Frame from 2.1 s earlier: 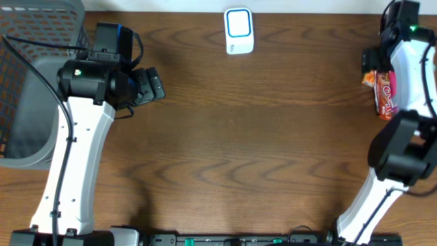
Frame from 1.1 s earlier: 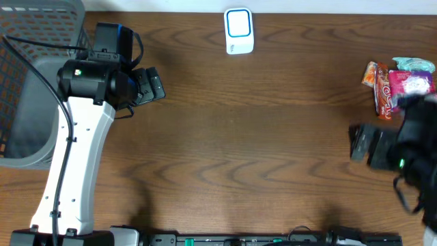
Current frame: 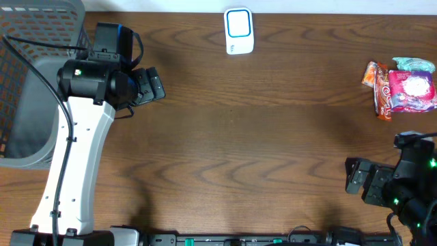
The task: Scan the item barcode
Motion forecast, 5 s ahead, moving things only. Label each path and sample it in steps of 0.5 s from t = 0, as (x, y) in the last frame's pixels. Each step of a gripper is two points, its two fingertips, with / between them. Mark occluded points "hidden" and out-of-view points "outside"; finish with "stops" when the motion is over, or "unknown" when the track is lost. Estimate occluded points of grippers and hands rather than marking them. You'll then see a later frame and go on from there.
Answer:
left gripper: (109, 97)/(158, 86) (109, 97)/(158, 86) (109, 97)/(158, 86) (109, 97)/(158, 86) (109, 97)/(158, 86) (109, 97)/(158, 86) (109, 97)/(158, 86) (109, 97)/(158, 86) (109, 97)/(158, 86) (110, 102)/(158, 91) (111, 124)/(159, 118)
right gripper: (348, 167)/(399, 174) (327, 155)/(378, 151) (317, 149)/(362, 141) (312, 140)/(354, 134) (312, 140)/(354, 135) stops

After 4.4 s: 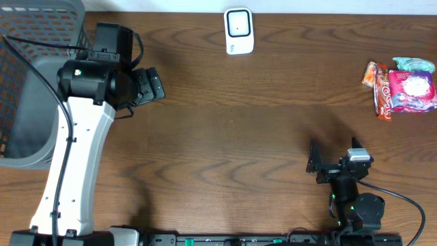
left gripper: (109, 97)/(158, 86) (111, 120)/(158, 113) (114, 143)/(159, 141) (124, 137)/(166, 147) (129, 127)/(170, 142) (122, 131)/(162, 139) (113, 139)/(151, 137) (108, 139)/(146, 137) stops

